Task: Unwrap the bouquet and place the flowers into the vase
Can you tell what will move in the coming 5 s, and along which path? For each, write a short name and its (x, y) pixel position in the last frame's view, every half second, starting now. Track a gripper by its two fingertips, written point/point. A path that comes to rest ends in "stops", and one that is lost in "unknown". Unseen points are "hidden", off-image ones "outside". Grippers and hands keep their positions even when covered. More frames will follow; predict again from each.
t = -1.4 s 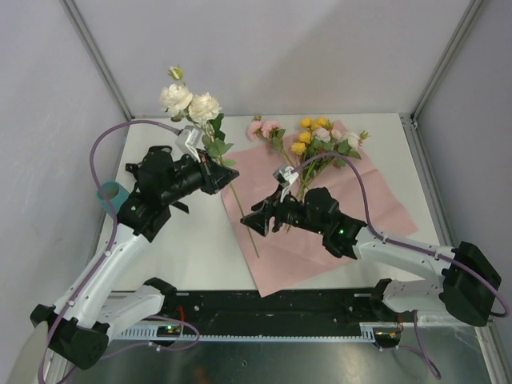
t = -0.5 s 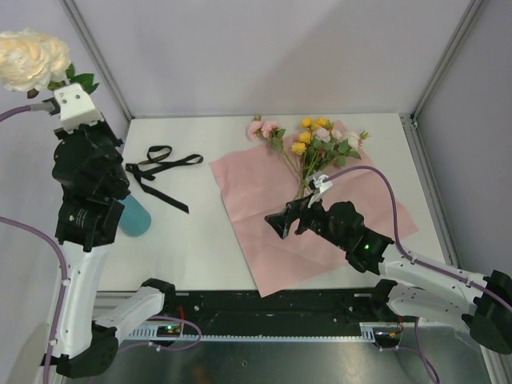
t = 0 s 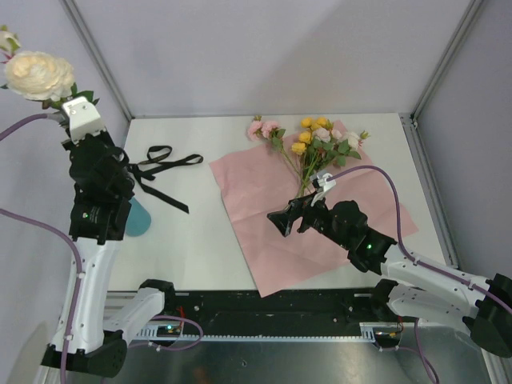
cream rose stem: (56, 94) (76, 105) (96, 115) (113, 124) stops
pink rose stem: (280, 154) (280, 154) (280, 154) (280, 154) (280, 154) (281, 154) (279, 147) (277, 138) (271, 133) (243, 143) (231, 144)
robot's left gripper: (82, 134)/(83, 134) (102, 164)/(109, 161) (89, 176)/(119, 159) (138, 165)/(167, 159) (182, 194)/(205, 195) (186, 205)/(209, 205) (187, 206)/(209, 205) (187, 205)/(209, 205) (193, 205)/(213, 205) (211, 183)/(225, 184) (242, 176)/(250, 178)
robot's right gripper: (269, 214)/(289, 201) (271, 213)/(291, 201) (285, 201)/(307, 197) (300, 185)/(322, 187) (309, 189)/(320, 189) (311, 201)/(318, 200) (312, 201)/(313, 201) (311, 189)/(311, 189) (297, 195)/(297, 195) (276, 219)/(276, 219) (262, 235)/(262, 235)

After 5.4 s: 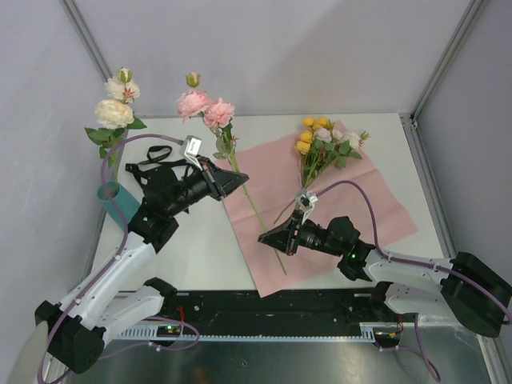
pink rose stem: (222, 144) (185, 140) (73, 146) (34, 139) (40, 114) (67, 123) (94, 141) (104, 144) (113, 147) (119, 149) (119, 149)
robot's left gripper: (246, 175)/(246, 175) (227, 173)/(227, 173) (126, 160)/(126, 160) (61, 152)/(61, 152) (64, 132)/(64, 132) (92, 155)/(94, 153) (89, 179)/(116, 162) (108, 182)/(137, 168) (164, 197)/(189, 196) (184, 213)/(205, 218) (184, 212)/(206, 218)
robot's right gripper: (258, 237)/(258, 237) (258, 240)/(269, 224) (263, 236)/(276, 221) (266, 235)/(279, 219) (269, 234)/(282, 219) (272, 230)/(285, 216) (275, 226)/(290, 218) (285, 210)/(303, 211) (299, 199)/(310, 203) (300, 185)/(308, 189) (304, 187)/(309, 190)

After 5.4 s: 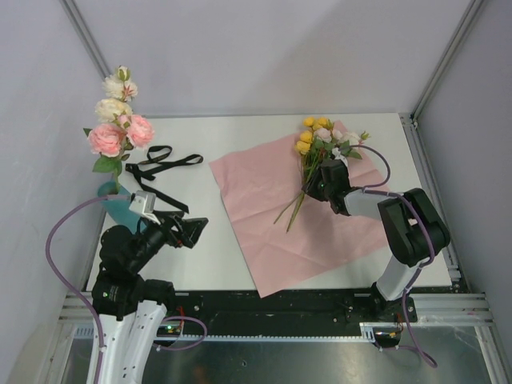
pale pink rose stem: (316, 160) (315, 158) (316, 156) (315, 157) (314, 159) (312, 158) (310, 154) (301, 134) (233, 155) (208, 170) (211, 169)
robot's left gripper: (184, 212)/(206, 218) (185, 212)/(206, 217) (185, 212)/(207, 217) (186, 212)/(207, 217) (186, 212)/(207, 217) (186, 212)/(207, 217) (188, 213)/(208, 217) (191, 205)/(211, 210) (203, 196)/(217, 203) (218, 191)/(225, 195) (223, 196)/(223, 196)
robot's right gripper: (304, 187)/(308, 189) (306, 188)/(306, 188) (310, 182)/(310, 182) (308, 185)/(308, 185) (306, 185)/(307, 186) (305, 186)/(305, 186) (307, 176)/(307, 176) (301, 169)/(301, 169) (250, 207)/(250, 207) (232, 226)/(232, 226) (231, 231)/(232, 230)

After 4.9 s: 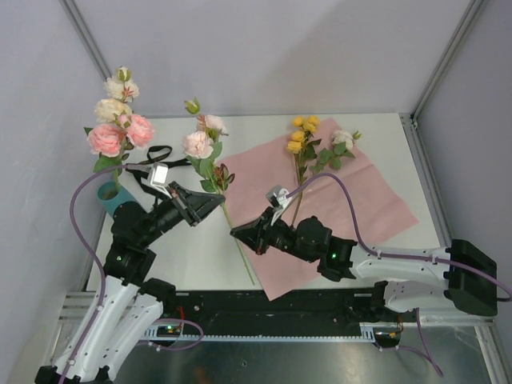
pink rose stem: (119, 149) (119, 149) (99, 158) (73, 177) (68, 177) (68, 176) (64, 181) (60, 180) (79, 176) (104, 163) (117, 147)
pale pink rose stem: (214, 170) (192, 166) (115, 160) (54, 157) (50, 135) (69, 105) (145, 126) (202, 154) (213, 166) stops
robot's left gripper: (223, 196)/(223, 196) (210, 198)/(210, 198) (150, 184)/(150, 184) (79, 172)/(79, 172) (85, 143)/(85, 143) (83, 135)/(83, 135) (91, 153)/(121, 146) (95, 169)/(132, 160) (115, 147)/(152, 149) (172, 151)/(202, 165) (187, 156)/(209, 170)
robot's right gripper: (232, 230)/(232, 230) (225, 237)/(241, 221) (228, 235)/(247, 219) (230, 236)/(249, 220) (235, 235)/(254, 219) (242, 234)/(260, 218) (247, 229)/(267, 214) (254, 219)/(276, 210) (257, 213)/(277, 207) (259, 214)/(279, 207) (263, 212)/(283, 206)

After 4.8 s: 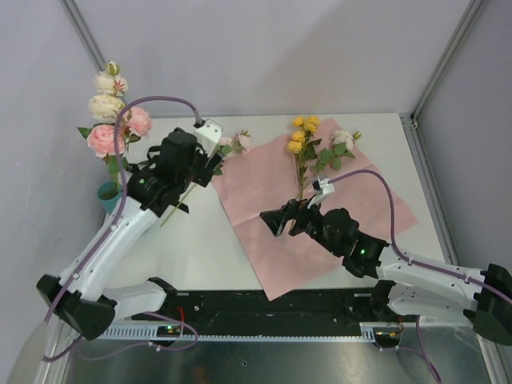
pale pink rose stem: (213, 166) (213, 166) (213, 166) (213, 166) (213, 166) (213, 166) (213, 166) (213, 166) (211, 167) (209, 167) (212, 151)
robot's left gripper: (181, 152)/(206, 166) (192, 156)/(212, 171) (197, 168)/(211, 180) (195, 176)/(205, 182) (198, 179)/(205, 183) (198, 180)/(207, 185) (198, 178)/(206, 182) (187, 182)/(196, 186) (184, 180)/(192, 185) (182, 194)/(186, 198) (183, 187)/(183, 187)
robot's right gripper: (262, 213)/(282, 207) (267, 213)/(287, 207) (273, 212)/(293, 206) (276, 212)/(296, 206) (278, 210)/(299, 204) (282, 211)/(302, 205) (289, 210)/(308, 204) (299, 208)/(318, 203) stops

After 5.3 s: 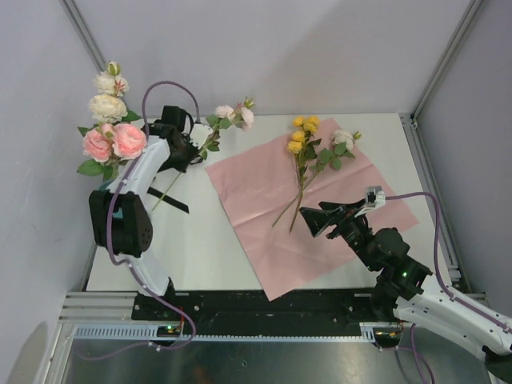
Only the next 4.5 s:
pink rose stem: (113, 153) (96, 164) (90, 173) (85, 177) (82, 177) (82, 177) (82, 178) (76, 184) stops
pale pink rose stem: (214, 139) (222, 108) (175, 68) (121, 48) (82, 60) (77, 68) (91, 84) (110, 91) (121, 95) (107, 96)
robot's left gripper: (185, 170)/(185, 170) (196, 153)/(196, 153) (174, 114)/(174, 114) (129, 104)/(129, 104) (100, 123)/(100, 123) (96, 137)/(96, 137) (99, 153)/(100, 153) (84, 165)/(110, 152) (91, 162)/(100, 157) (97, 161)/(100, 159)

